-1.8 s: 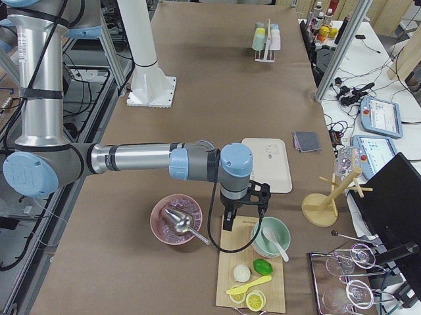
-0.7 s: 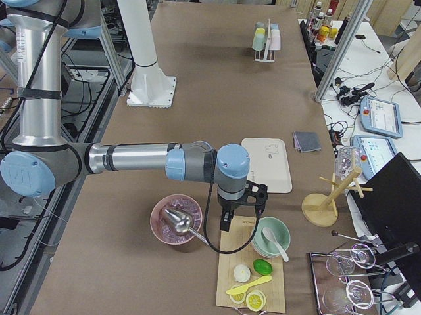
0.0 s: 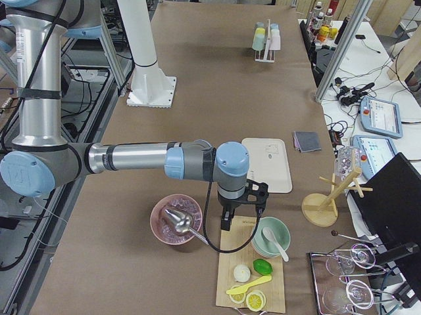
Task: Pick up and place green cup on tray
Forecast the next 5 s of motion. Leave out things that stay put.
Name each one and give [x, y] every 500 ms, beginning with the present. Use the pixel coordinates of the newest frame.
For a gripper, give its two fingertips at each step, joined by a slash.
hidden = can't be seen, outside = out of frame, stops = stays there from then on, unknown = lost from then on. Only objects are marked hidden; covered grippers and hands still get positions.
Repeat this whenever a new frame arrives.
robot's left gripper: outside outside outside outside outside outside outside/[242, 3] [237, 5]/[236, 12] [238, 15]/[235, 22] [235, 27]/[227, 34] [236, 36]/[224, 44]
robot's right gripper: [233, 203]/[228, 227] [233, 203]/[228, 227] [237, 197]/[232, 221] [247, 178]/[245, 198] [260, 188]/[262, 208] [275, 179]/[276, 198] [273, 185]/[275, 204] [269, 185]/[272, 203] [266, 184]/[269, 201] [265, 187]/[267, 198] [267, 191]/[267, 192]

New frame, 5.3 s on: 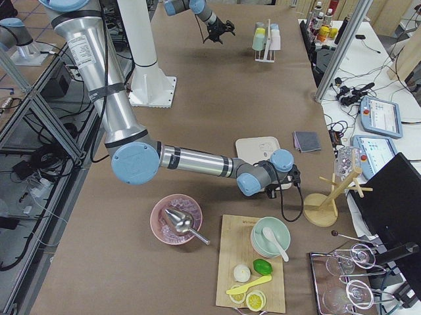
cream rectangular tray: [263, 163] [263, 160] [260, 143] [258, 125] [255, 106] [250, 100] [246, 97] stops
robot's left gripper: [235, 35]/[224, 41] [241, 31]/[234, 32] [253, 38]/[246, 34] [254, 41]/[248, 36] [252, 46]/[247, 38] [252, 50]/[247, 43] [255, 51]/[250, 43] [260, 48]/[255, 39] [261, 47]/[256, 38] [263, 46]/[258, 39] [266, 40]/[262, 34]
robot's right gripper: [267, 190]/[267, 191] [267, 186]/[267, 186] [269, 169]/[269, 169] [265, 144]/[265, 144] [254, 121]/[254, 121] [244, 104]/[244, 105] [240, 102]/[240, 102] [248, 109]/[247, 115] [264, 124]/[266, 138] [272, 158]/[275, 176] [256, 201]/[258, 224]

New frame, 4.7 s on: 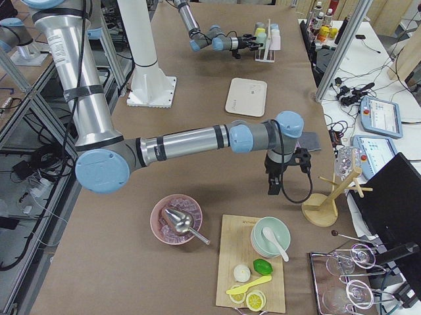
pale green cup: [261, 40] [263, 34] [263, 31] [263, 27] [262, 26] [259, 43] [255, 60] [252, 76] [251, 80] [251, 84] [250, 87]
robot's left gripper: [264, 43]/[260, 37] [267, 37]/[263, 32] [265, 29]/[261, 25] [261, 19]/[258, 16] [264, 25]/[261, 27] [263, 45]/[256, 52] [262, 66]/[253, 74] [255, 76]/[245, 82] [251, 85]/[241, 88] [252, 88]/[243, 91] [254, 88]/[245, 92]
robot's right gripper: [266, 179]/[269, 200] [253, 204]/[255, 228] [251, 207]/[252, 231] [249, 209]/[250, 234] [250, 209]/[251, 234] [250, 209]/[251, 234] [249, 210]/[250, 234] [249, 209]/[250, 234] [250, 209]/[251, 234] [240, 213]/[239, 238] [231, 216]/[229, 241]

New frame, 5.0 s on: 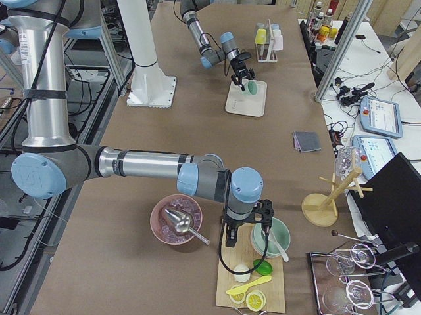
robot's left gripper: [254, 88]/[245, 92] [256, 86]/[247, 91] [254, 87]/[245, 91] [254, 87]/[245, 91] [255, 86]/[246, 91] [255, 85]/[246, 90] [256, 84]/[246, 90] [256, 84]/[247, 89] [257, 83]/[247, 89] [257, 82]/[245, 89] [257, 79]/[245, 86]
robot's right gripper: [231, 216]/[229, 241] [231, 216]/[228, 242] [232, 219]/[230, 245] [233, 226]/[232, 251] [234, 226]/[234, 252] [236, 226]/[236, 251] [241, 223]/[242, 248] [243, 223]/[244, 248] stops

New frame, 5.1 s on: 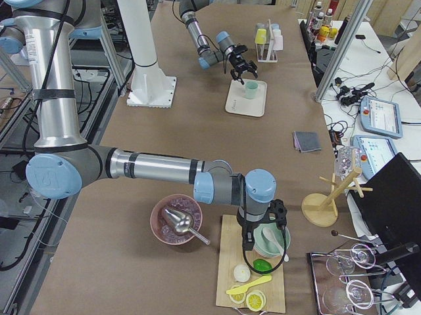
robot's left gripper: [258, 77]/[245, 83] [271, 60]/[258, 69] [285, 29]/[275, 41] [282, 3]/[277, 12] outside/[267, 4] [254, 2]/[256, 6] [251, 3]/[252, 7] outside/[247, 2] outside stops
robot's right gripper: [244, 221]/[246, 245] [244, 220]/[246, 245] [244, 221]/[245, 246] [244, 221]/[245, 245] [243, 221]/[245, 246] [245, 219]/[246, 244] [250, 211]/[250, 236] [249, 210]/[248, 234] stops

